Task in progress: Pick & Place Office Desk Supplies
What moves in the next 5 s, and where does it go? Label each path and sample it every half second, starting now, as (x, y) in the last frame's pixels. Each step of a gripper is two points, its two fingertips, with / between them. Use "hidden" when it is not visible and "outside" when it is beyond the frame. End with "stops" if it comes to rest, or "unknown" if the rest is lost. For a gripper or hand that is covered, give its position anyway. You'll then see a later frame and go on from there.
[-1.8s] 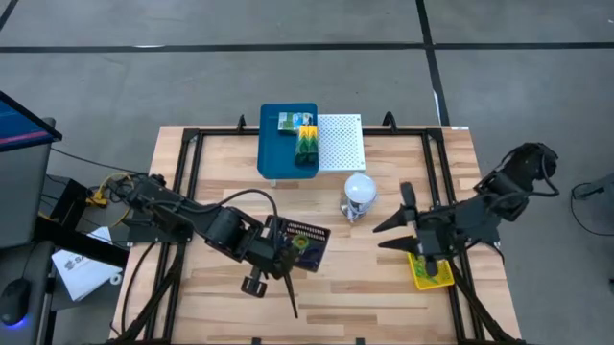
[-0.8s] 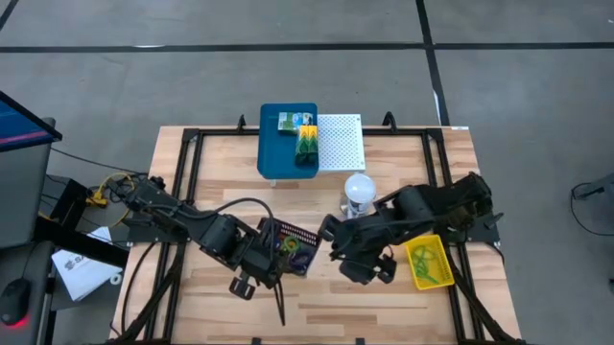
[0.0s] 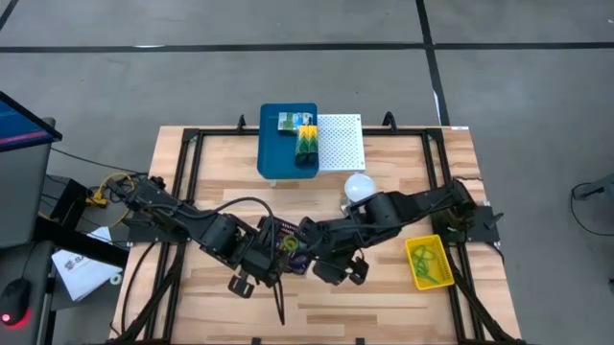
black basket with colorful bands: (289, 245) (287, 244) (284, 245) (282, 249) (279, 252) (276, 253) (275, 250) (275, 249) (273, 234) (291, 204) (336, 156)
robot's left gripper: (269, 260)/(269, 260) (268, 259)/(268, 259) (264, 258)/(264, 258) (261, 263)/(261, 263) (256, 264)/(256, 264) (253, 263)/(253, 263) (253, 261)/(253, 261) (255, 259)/(255, 259) (254, 259)/(251, 266) (235, 233)/(233, 245) (225, 239)/(225, 249)
robot's right gripper: (317, 267)/(308, 260) (312, 265)/(303, 257) (312, 267)/(304, 260) (313, 267)/(305, 260) (308, 268)/(299, 261) (311, 267)/(302, 260) (304, 264)/(296, 258) (298, 260)/(298, 259) (296, 256)/(296, 255) (307, 226)/(307, 226) (338, 170)/(338, 170)

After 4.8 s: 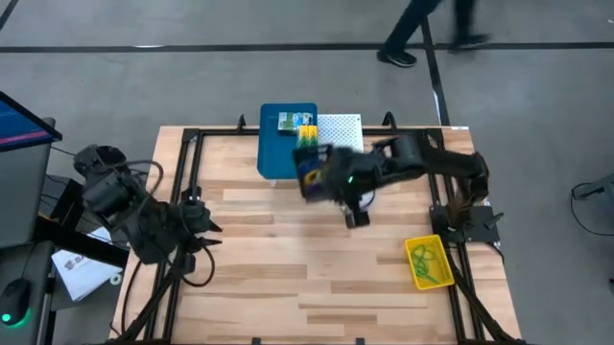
black basket with colorful bands: (319, 172) (361, 132) (355, 130) (349, 127) (343, 124) (342, 122) (342, 122) (341, 123) stops
robot's left gripper: (223, 230)/(223, 240) (234, 253)/(234, 262) (236, 254)/(237, 263) (237, 254)/(239, 263) (239, 256)/(240, 264) (239, 257)/(240, 266) (239, 258)/(240, 267) (239, 263)/(239, 271) stops
robot's right gripper: (327, 196)/(327, 196) (351, 144)/(351, 144) (348, 125)/(348, 125) (339, 126)/(339, 126) (334, 123)/(334, 123) (329, 121)/(329, 121) (327, 122)/(327, 122) (324, 127)/(324, 127) (324, 127)/(325, 127) (315, 125)/(319, 124) (314, 118)/(318, 117)

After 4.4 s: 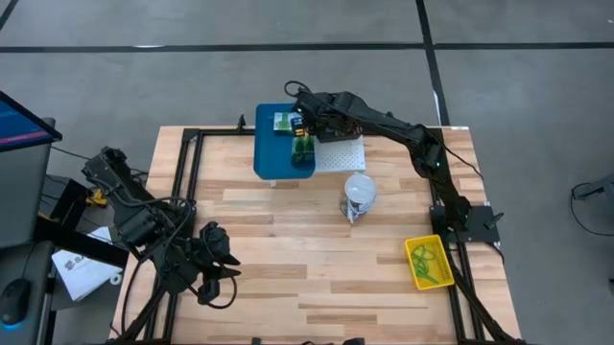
robot's left gripper: (240, 265)/(240, 273) (240, 264)/(240, 272) (240, 264)/(240, 272) (240, 264)/(241, 272) (241, 265)/(241, 273) (241, 264)/(242, 272) (237, 200)/(241, 203) (239, 152)/(239, 152) (251, 146)/(251, 146) (261, 145)/(261, 145) (246, 145)/(246, 145)
robot's right gripper: (315, 125)/(319, 124) (317, 120)/(321, 120) (298, 118)/(302, 117) (346, 107)/(350, 106) (355, 110)/(356, 110) (350, 114)/(350, 114) (353, 112)/(353, 112) (368, 131)/(368, 131) (373, 153)/(373, 153) (374, 153)/(374, 153) (370, 161)/(370, 161)

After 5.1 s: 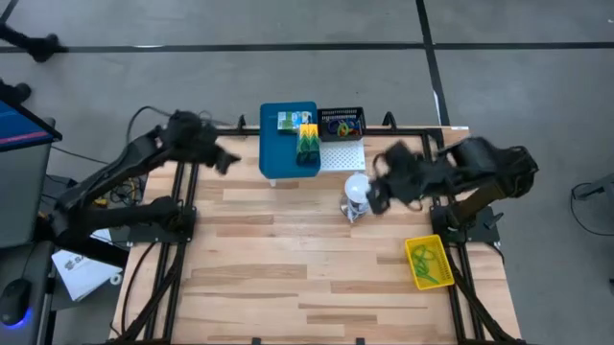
yellow basket with green bands: (429, 262) (429, 262) (429, 262) (429, 262) (429, 262) (428, 262) (428, 262) (425, 252) (411, 227) (385, 198) (362, 166)
robot's left gripper: (242, 155)/(242, 155) (225, 182)/(225, 182) (247, 183)/(247, 183) (257, 191)/(257, 191) stops
robot's right gripper: (369, 177)/(369, 177) (422, 257)/(423, 256) (439, 263)/(447, 259) (425, 261)/(434, 258) (408, 264)/(417, 263) (405, 266)/(412, 265) (410, 265)/(410, 265) (408, 261)/(408, 260) (407, 248)/(407, 248) (389, 215)/(389, 215) (362, 178)/(362, 178)

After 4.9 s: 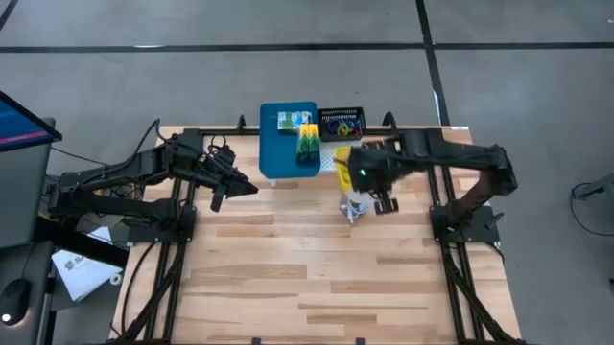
yellow basket with green bands: (363, 168) (358, 157) (354, 146) (351, 145) (348, 147) (346, 149) (346, 151) stops
robot's right gripper: (367, 186)/(367, 186) (357, 161)/(357, 161) (354, 161)/(354, 161) (355, 163)/(355, 163) (350, 164)/(350, 164) (347, 162)/(347, 162) (347, 163)/(347, 163) (347, 164)/(347, 163) (346, 169)/(345, 167) stops

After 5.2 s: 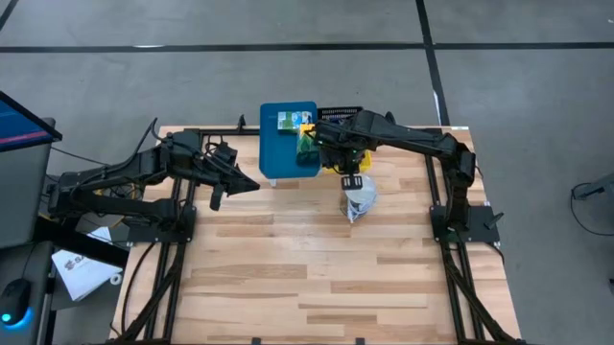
robot's left gripper: (260, 187)/(260, 187) (260, 187)/(260, 187) (260, 191)/(260, 191) (260, 192)/(260, 192) (260, 192)/(260, 192) (260, 192)/(260, 192) (260, 192)/(260, 192) (260, 192)/(260, 192) (260, 192)/(260, 192) (252, 189)/(252, 189) (239, 195)/(239, 195)
robot's right gripper: (344, 168)/(343, 165) (347, 161)/(346, 157) (366, 136)/(367, 136) (377, 144)/(377, 143) (379, 153)/(379, 153) (373, 154)/(373, 154) (370, 155)/(370, 155) (379, 152)/(379, 152) (395, 146)/(395, 146) (409, 159)/(409, 159) (408, 160)/(408, 160)

